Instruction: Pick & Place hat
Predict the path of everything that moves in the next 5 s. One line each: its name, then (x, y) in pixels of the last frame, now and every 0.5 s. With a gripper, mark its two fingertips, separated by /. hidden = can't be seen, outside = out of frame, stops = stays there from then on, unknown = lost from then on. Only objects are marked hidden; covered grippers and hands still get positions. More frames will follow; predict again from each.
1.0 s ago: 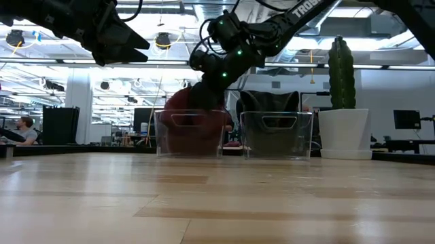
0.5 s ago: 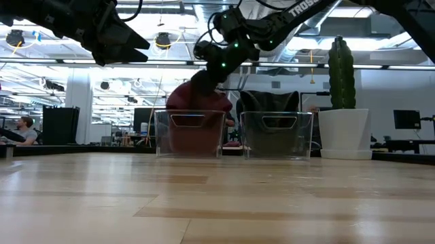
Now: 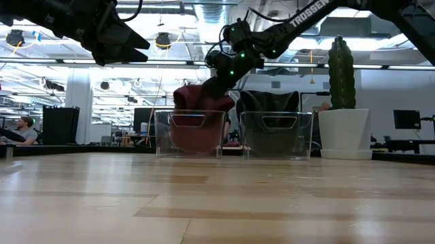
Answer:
robot's left gripper: (148, 59)/(149, 48) (149, 57)/(150, 46) (150, 58)/(152, 47) (152, 64)/(155, 54) (152, 63)/(155, 55) (151, 31)/(146, 13) (134, 70)/(128, 53) (130, 76)/(122, 58) (130, 76)/(122, 58) (130, 73)/(123, 54) (132, 50)/(128, 28)
robot's right gripper: (209, 92)/(209, 92) (213, 88)/(213, 88) (219, 90)/(219, 90) (222, 77)/(222, 77) (221, 50)/(221, 50) (263, 21)/(263, 21) (335, 25)/(335, 25) (347, 57)/(347, 57) (344, 60)/(344, 60) stops

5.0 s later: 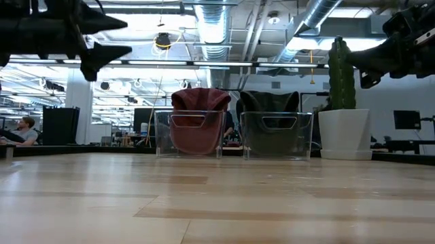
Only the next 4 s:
robot's left gripper: (132, 50)/(128, 28) (128, 38)/(124, 15) stops

